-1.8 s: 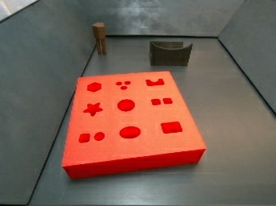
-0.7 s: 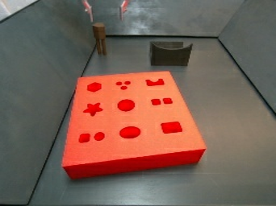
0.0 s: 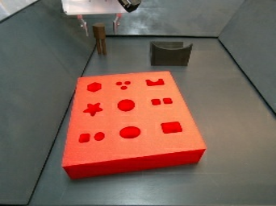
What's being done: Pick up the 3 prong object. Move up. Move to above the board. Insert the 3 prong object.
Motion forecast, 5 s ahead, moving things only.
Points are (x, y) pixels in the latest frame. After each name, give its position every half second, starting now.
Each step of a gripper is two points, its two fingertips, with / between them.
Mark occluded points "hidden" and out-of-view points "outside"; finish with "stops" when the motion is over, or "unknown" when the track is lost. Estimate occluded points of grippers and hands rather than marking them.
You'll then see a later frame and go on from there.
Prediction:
brown three-prong peg: (100, 38) (100, 38) (100, 39) (100, 33) (95, 19) (87, 7) hidden hidden hidden hidden hidden
gripper: (114, 34)/(90, 36) (108, 35)/(97, 36) (107, 35)/(96, 36) (107, 31)/(95, 31) (103, 19)/(91, 19) (92, 4)/(80, 5) outside outside outside stops

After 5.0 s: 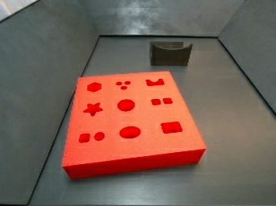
brown three-prong peg: hidden hidden hidden hidden hidden hidden hidden hidden (134, 0) (131, 10) (131, 30)
gripper: outside outside outside outside outside outside outside outside outside outside (142, 33)/(123, 31)

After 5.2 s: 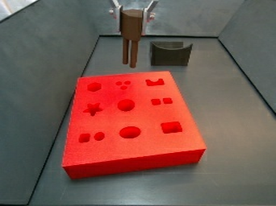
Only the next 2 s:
brown three-prong peg: (131, 36) (127, 44) (120, 48) (122, 54) (124, 59)
gripper: (142, 35)/(122, 33) (139, 42)/(120, 40) (131, 47)/(113, 45) (131, 61)/(114, 58) (135, 61)/(117, 58)

